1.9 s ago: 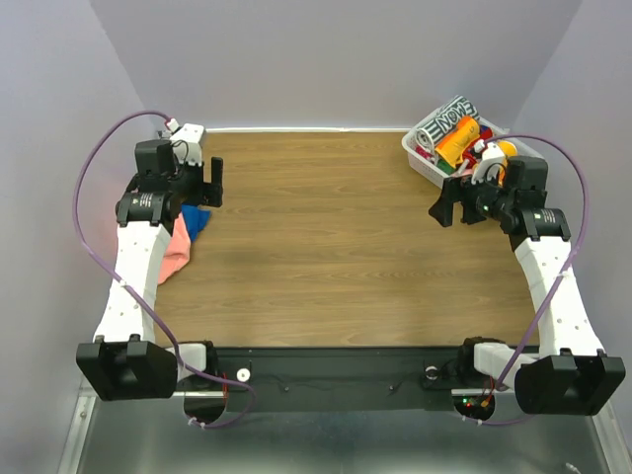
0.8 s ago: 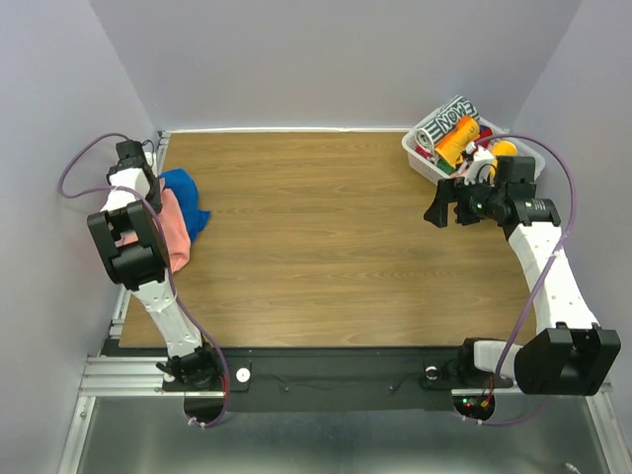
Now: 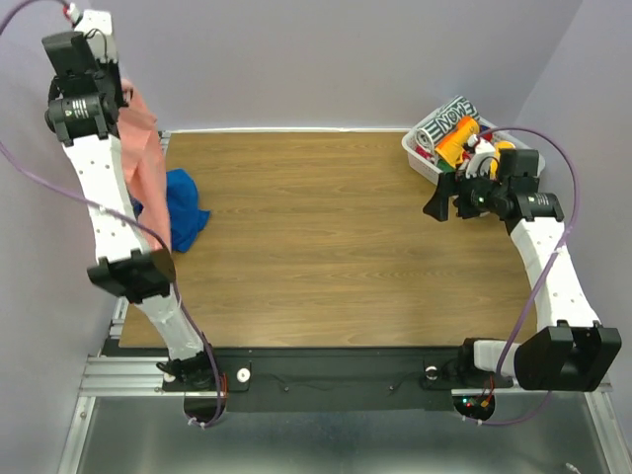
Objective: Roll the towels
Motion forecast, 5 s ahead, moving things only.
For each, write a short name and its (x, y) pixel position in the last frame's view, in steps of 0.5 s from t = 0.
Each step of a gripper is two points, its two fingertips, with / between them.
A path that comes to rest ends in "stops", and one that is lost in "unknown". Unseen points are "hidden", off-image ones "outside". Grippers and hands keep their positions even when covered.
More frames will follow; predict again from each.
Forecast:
pink panda towel: (141, 164) (207, 188) (273, 213) (303, 224) (305, 226) (323, 227) (332, 230) (338, 235) (343, 238) stops
robot's left gripper: (110, 92)/(110, 92) (207, 56)/(207, 56) (258, 127)/(258, 127) (251, 157)/(251, 157) (258, 168)/(258, 168) (353, 176)/(353, 176) (362, 181)/(375, 195) (257, 189)/(277, 196) (252, 217)/(273, 222) (272, 248)/(286, 253) (292, 253)/(292, 253)
robot's right gripper: (424, 207)/(452, 202) (425, 196)/(452, 190) (418, 210)/(442, 203) (393, 239)/(407, 236) (357, 204)/(377, 195) (401, 165)/(425, 158) (433, 186)/(455, 179) (362, 255)/(367, 249) (356, 256)/(364, 250) (354, 256)/(358, 253) (358, 246)/(358, 246)

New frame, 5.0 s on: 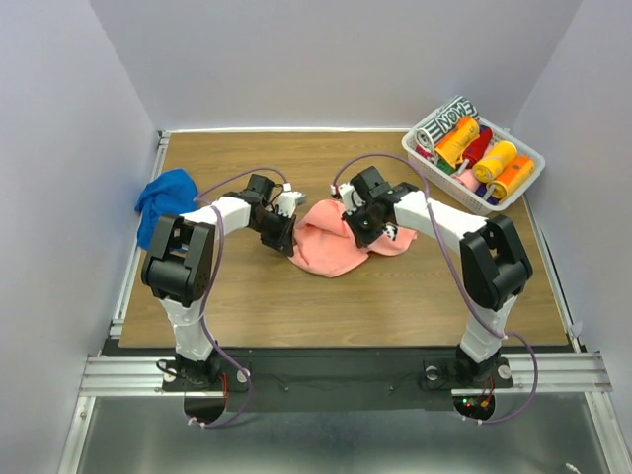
pink panda towel: (346, 238) (339, 213) (334, 204) (334, 223) (334, 241) (334, 250) (334, 257) stops
robot's left gripper: (292, 253)/(292, 253) (261, 193)/(261, 193) (243, 189)/(243, 189) (250, 198)/(250, 198) (255, 202)/(255, 202) (254, 231)/(254, 231) (251, 247)/(251, 247) (252, 260)/(252, 260) (249, 263)/(254, 271) (251, 248)/(259, 256) (248, 254)/(252, 258)
robot's right gripper: (358, 245)/(358, 245) (405, 194)/(405, 194) (452, 182)/(452, 182) (431, 202)/(431, 202) (415, 210)/(415, 210) (416, 235)/(416, 235) (421, 243)/(421, 243) (423, 257)/(423, 257) (419, 271)/(424, 265) (412, 251)/(419, 244) (412, 271)/(418, 266)

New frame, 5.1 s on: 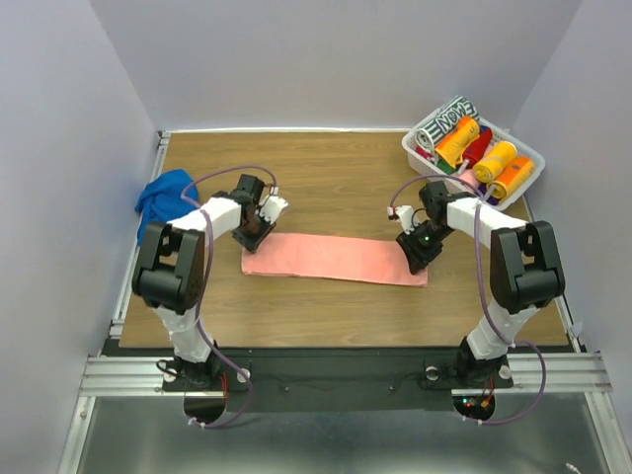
pink panda towel: (335, 259) (330, 242) (329, 244) (330, 245) (324, 239) (317, 232) stops
robot's left gripper: (249, 247)/(254, 251) (262, 170)/(275, 178) (273, 186)/(282, 190) (290, 207)/(296, 209) (306, 173)/(316, 177) (264, 120)/(292, 138) (243, 156)/(274, 171) (252, 182)/(278, 206) (277, 282)/(280, 308) (311, 296)/(309, 318) (321, 296)/(320, 306)
robot's right gripper: (411, 273)/(417, 268) (370, 300)/(375, 293) (369, 270)/(373, 265) (373, 290)/(376, 286) (341, 289)/(345, 287) (339, 267)/(341, 264) (335, 296)/(336, 296) (340, 309)/(341, 308) (322, 277)/(328, 270) (326, 266)/(333, 264) (326, 267)/(333, 264)

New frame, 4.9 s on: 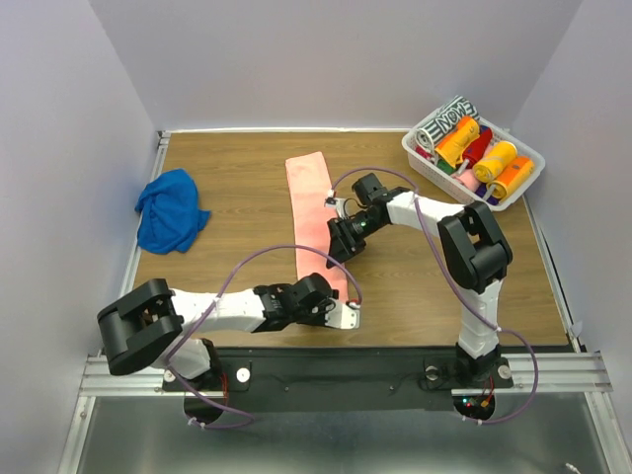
robot's left gripper: (320, 295)/(319, 309) (319, 309)/(319, 309) (325, 299)/(325, 299) (321, 271)/(321, 271) (319, 262)/(319, 262) (318, 257)/(318, 257) (320, 218)/(322, 230) (295, 223)/(300, 238) (290, 241)/(296, 255) (292, 240)/(298, 254) (305, 274)/(306, 297)
robot's right gripper: (326, 267)/(333, 265) (330, 263)/(338, 260) (341, 229)/(355, 225) (349, 224)/(363, 221) (349, 225)/(364, 222) (350, 225)/(364, 222) (352, 228)/(366, 225) (343, 252)/(353, 249) (335, 257)/(340, 256) stops

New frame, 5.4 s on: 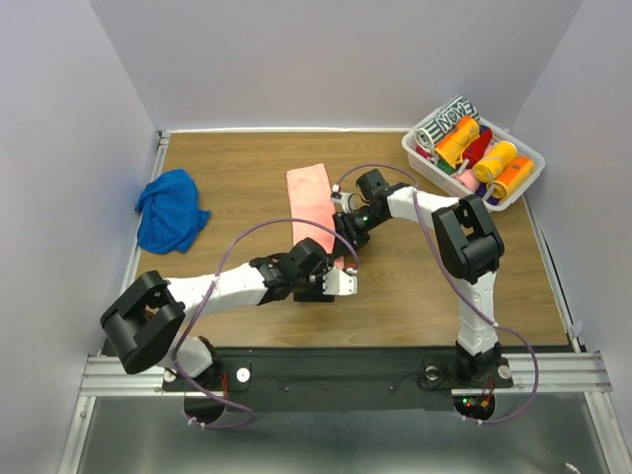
robot's left gripper: (314, 265)/(314, 288) (318, 262)/(317, 284) (322, 279)/(321, 283) (330, 282)/(329, 286) (330, 281)/(330, 284) (330, 281)/(330, 284) (330, 280)/(330, 284) (323, 276)/(323, 284) (274, 219)/(281, 235) (295, 267)/(297, 293) (312, 266)/(308, 291)
robot's right gripper: (333, 258)/(339, 256) (332, 258)/(339, 256) (329, 241)/(346, 237) (384, 196)/(406, 178) (378, 273)/(388, 244) (346, 301)/(347, 268) (338, 298)/(337, 270) (331, 284)/(331, 284) (329, 285)/(329, 285) (320, 286)/(320, 286) (319, 285)/(320, 285)

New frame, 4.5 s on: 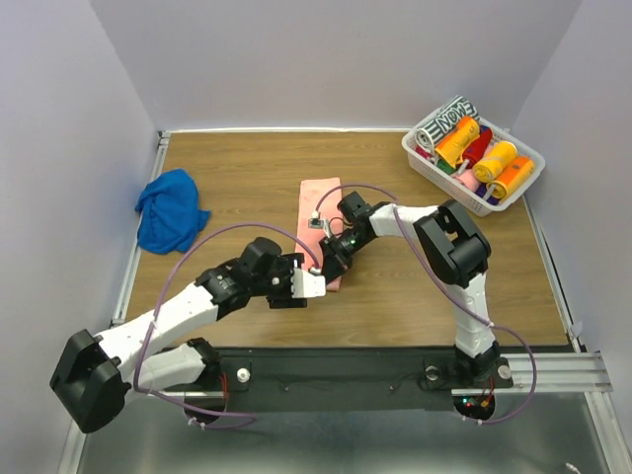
robot's left gripper: (295, 266)/(296, 293) (312, 267)/(308, 292) (315, 263)/(311, 285) (317, 274)/(315, 281) (324, 286)/(322, 293) (326, 282)/(326, 291) (328, 280)/(328, 288) (328, 280)/(329, 285) (327, 280)/(329, 285) (315, 256)/(317, 269) (270, 223)/(280, 247)
robot's right gripper: (320, 286)/(320, 285) (320, 285)/(320, 285) (319, 283)/(319, 284) (321, 280)/(324, 282) (334, 227)/(344, 229) (382, 213)/(397, 200) (366, 283)/(374, 251) (334, 295)/(337, 261) (334, 293)/(335, 272) (333, 284)/(333, 275) (327, 281)/(327, 276)

